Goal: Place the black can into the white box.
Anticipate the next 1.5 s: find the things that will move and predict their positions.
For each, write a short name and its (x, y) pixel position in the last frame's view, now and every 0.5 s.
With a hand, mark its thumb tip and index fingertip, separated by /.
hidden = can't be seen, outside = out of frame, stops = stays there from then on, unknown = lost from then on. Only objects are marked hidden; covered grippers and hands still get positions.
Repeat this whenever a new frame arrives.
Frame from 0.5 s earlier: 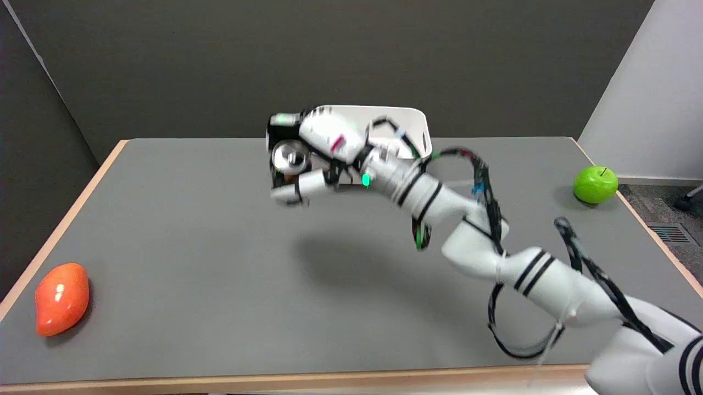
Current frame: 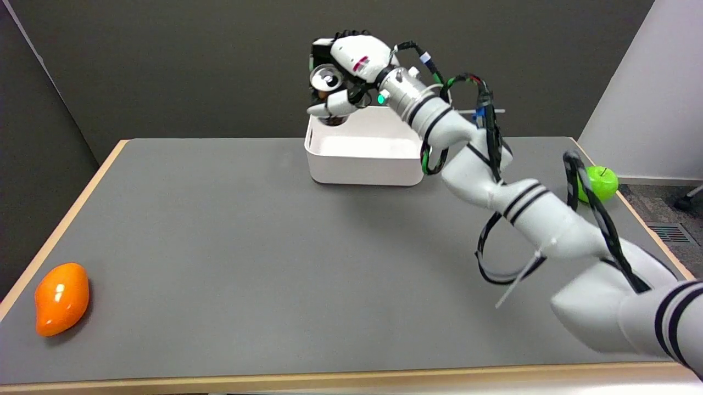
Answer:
black can: (328, 93) (370, 115) (394, 138) (409, 135)
robot hand: (309, 111)/(312, 66) (349, 118)/(355, 81) (364, 113)/(374, 68) (357, 105)/(373, 61)

